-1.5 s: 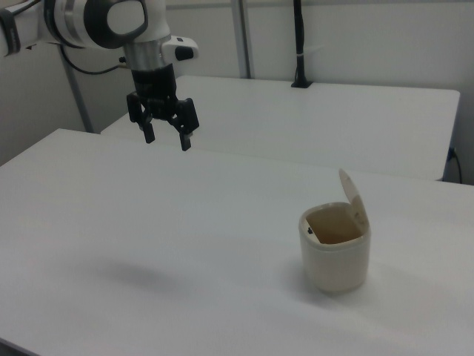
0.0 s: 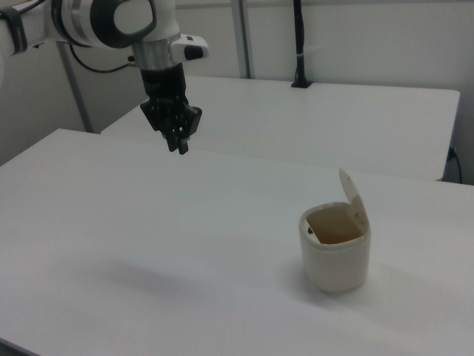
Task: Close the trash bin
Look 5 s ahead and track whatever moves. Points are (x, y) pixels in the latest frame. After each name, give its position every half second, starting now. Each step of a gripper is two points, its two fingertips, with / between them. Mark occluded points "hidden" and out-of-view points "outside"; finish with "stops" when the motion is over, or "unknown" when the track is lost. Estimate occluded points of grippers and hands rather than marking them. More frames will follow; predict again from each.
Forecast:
cream trash bin lid: (354, 200) (356, 199) (358, 199) (356, 199) (352, 200) (346, 205) (340, 211) (335, 220) stops
gripper: (185, 152)/(175, 150) (241, 145)/(238, 144) (330, 158)/(328, 157) (368, 166)/(366, 164) (368, 172)/(366, 170) (358, 186)/(356, 185) (334, 206)/(331, 205) (319, 219)/(317, 217) (320, 219)/(318, 217) (305, 194)/(302, 191) (221, 150)/(202, 141)

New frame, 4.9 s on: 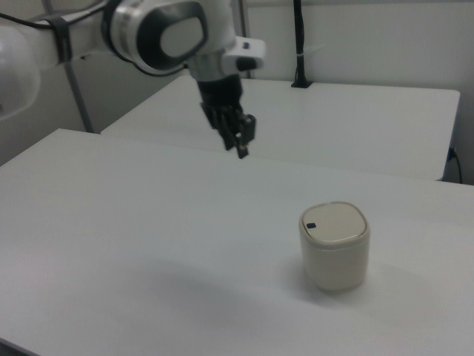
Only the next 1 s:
gripper: (246, 157)/(235, 150) (185, 138)/(156, 129) (181, 145)/(152, 136)

